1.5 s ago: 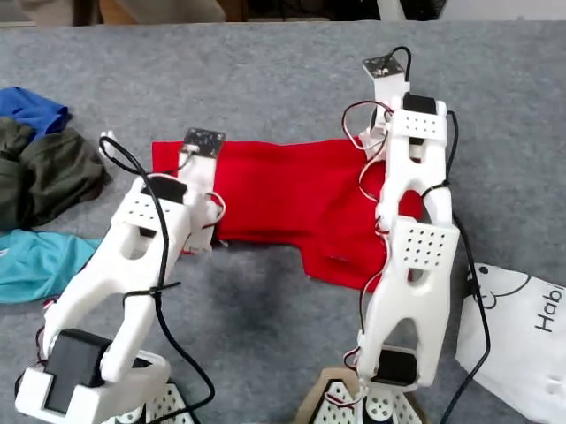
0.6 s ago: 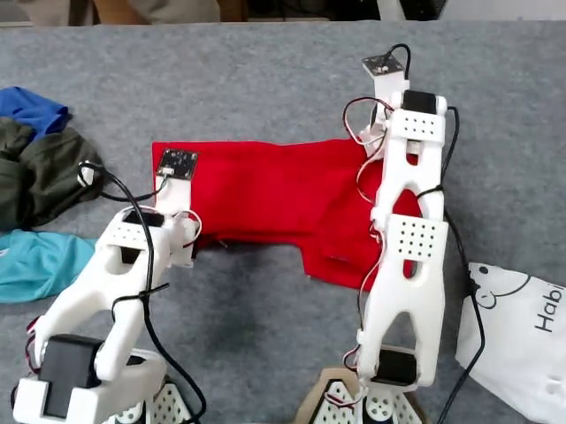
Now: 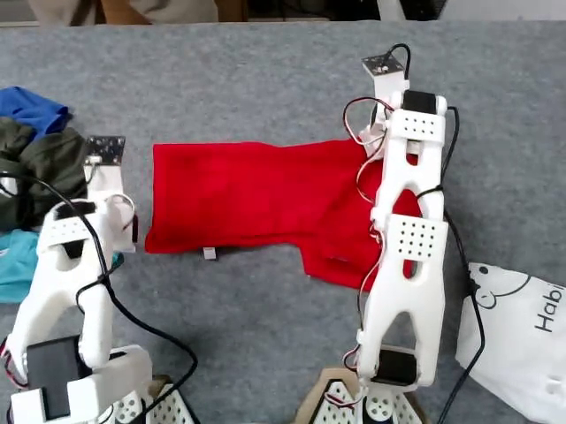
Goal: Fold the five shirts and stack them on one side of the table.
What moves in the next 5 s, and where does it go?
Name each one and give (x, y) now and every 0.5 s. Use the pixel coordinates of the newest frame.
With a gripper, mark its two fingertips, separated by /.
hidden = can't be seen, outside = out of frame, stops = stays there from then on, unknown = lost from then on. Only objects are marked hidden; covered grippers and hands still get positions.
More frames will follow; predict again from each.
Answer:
left gripper: (131, 244)/(137, 240) (144, 216)/(152, 213) (158, 189)/(168, 186) (172, 162)/(183, 159) (164, 153)/(174, 151) (162, 142)/(172, 140) (157, 139)/(169, 138) (145, 174)/(157, 172) (135, 239)/(148, 236) (134, 252)/(147, 249) (134, 253)/(148, 249)
right gripper: (386, 155)/(378, 157) (387, 153)/(380, 155) (389, 150)/(381, 152) (390, 147)/(383, 149) (398, 152)/(391, 155) (413, 136)/(405, 139) (417, 145)/(407, 148) (390, 202)/(379, 207) (357, 244)/(345, 252) (344, 255)/(330, 264) (335, 257)/(318, 269)

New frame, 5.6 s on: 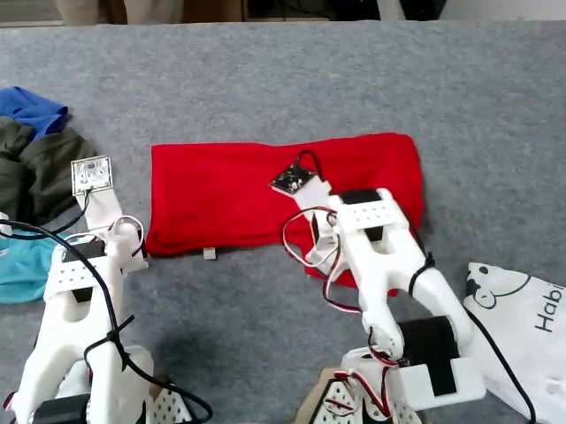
left gripper: (134, 253)/(148, 249) (134, 254)/(149, 250) (134, 254)/(149, 250) (133, 249)/(147, 245) (133, 230)/(146, 226) (167, 235)/(179, 233) (167, 219)/(179, 217) (159, 197)/(170, 194) (146, 182)/(157, 179) (130, 172)/(141, 169) (117, 169)/(129, 167)
right gripper: (338, 257)/(320, 269) (337, 254)/(323, 264) (337, 256)/(325, 265) (327, 261)/(316, 269) (342, 247)/(330, 255) (387, 196)/(377, 202) (393, 176)/(384, 182) (390, 164)/(380, 169) (386, 154)/(376, 159) (382, 145)/(372, 150) (377, 146)/(368, 152)

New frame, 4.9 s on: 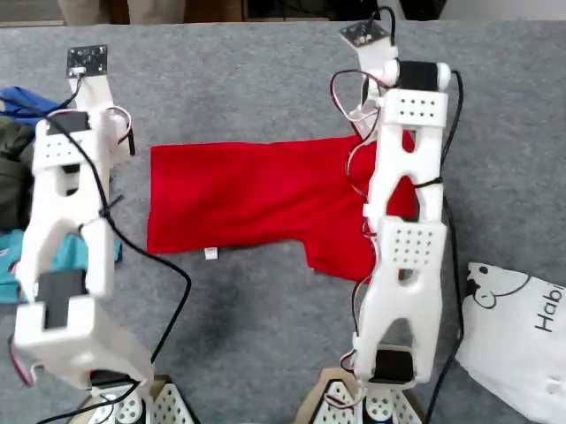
red shirt: (287, 200) (287, 200) (287, 200) (287, 200) (287, 200) (284, 196) (279, 188) stops
left gripper: (118, 164)/(129, 162) (116, 190)/(127, 186) (115, 215)/(126, 211) (113, 240)/(124, 235) stops
right gripper: (378, 138)/(369, 143) (373, 179)/(363, 190) (367, 220)/(358, 236) (362, 261)/(352, 283) (360, 261)/(354, 274) (358, 238)/(356, 246) (355, 187)/(352, 194) (349, 155)/(345, 163) (350, 154)/(342, 166) (343, 179)/(332, 190) (352, 174)/(340, 184)

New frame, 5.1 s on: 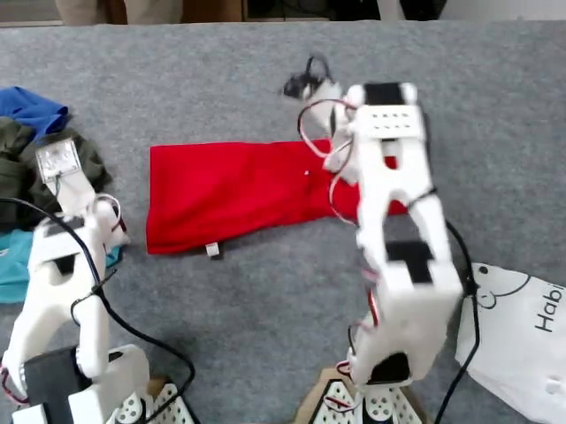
red shirt: (278, 186) (278, 186) (278, 186) (278, 186) (268, 184) (256, 182) (244, 179) (293, 168) (302, 169) (301, 178) (301, 179)
left gripper: (113, 240)/(124, 235) (131, 201)/(150, 194) (144, 207)/(164, 202) (151, 206)/(167, 203) (152, 192)/(165, 190) (152, 176)/(163, 174) (152, 159)/(160, 158) (296, 169)/(303, 170) (333, 177)/(341, 178) (339, 171)/(355, 173) (275, 151)/(299, 143)
right gripper: (355, 171)/(343, 181) (394, 172)/(380, 178) (397, 180)/(382, 186) (398, 182)/(382, 187) (408, 181)/(392, 185) (420, 181)/(404, 181) (432, 180)/(417, 178) (432, 180)/(417, 178) (432, 180)/(417, 178) (432, 180)/(417, 178) (419, 175)/(403, 175)

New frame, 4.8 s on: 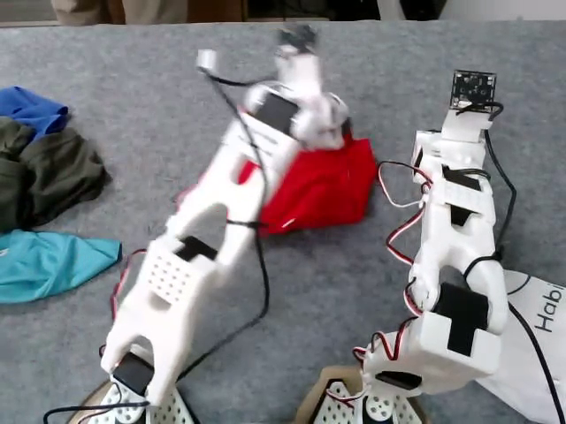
left gripper: (318, 153)/(346, 145) (210, 148)/(229, 140) (170, 152)/(184, 145) (165, 153)/(179, 146) (174, 153)/(187, 147) (184, 153)/(198, 148) (196, 150)/(211, 145) (208, 146)/(225, 141) (222, 147)/(245, 142) (232, 151)/(256, 147) (240, 155)/(260, 153)
right gripper: (432, 180)/(417, 178) (399, 168)/(383, 170) (343, 193)/(329, 200) (343, 209)/(330, 217) (351, 186)/(339, 193) (359, 154)/(347, 160) (372, 134)/(359, 141) (386, 118)/(373, 124) (393, 137)/(377, 142) (384, 163)/(367, 165) (366, 176)/(351, 174)

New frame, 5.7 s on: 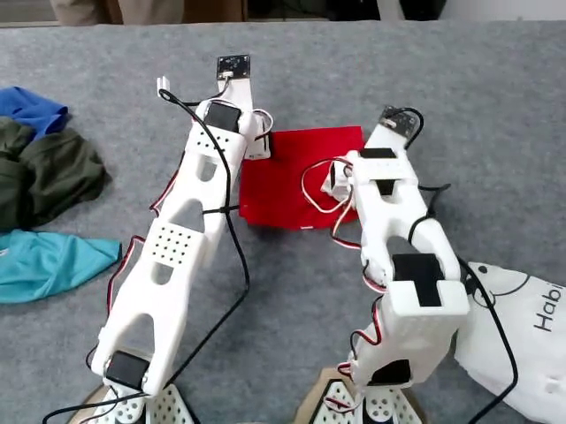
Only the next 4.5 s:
red shirt: (310, 178) (308, 176) (325, 171) (434, 211) (507, 283) (501, 311) (492, 311) stops
left gripper: (250, 162)/(266, 161) (256, 161)/(265, 161) (271, 158)/(278, 158) (358, 199)/(365, 200) (433, 260)/(440, 262) (442, 269)/(463, 275) (425, 248)/(449, 255) outside outside outside
right gripper: (341, 194)/(329, 187) (337, 192)/(329, 187) (359, 183)/(352, 179) (457, 240)/(451, 235) (528, 320)/(524, 313) (542, 338)/(538, 328) (542, 336)/(536, 324) (486, 301)/(476, 292) (417, 257)/(401, 252) (348, 214)/(327, 212)

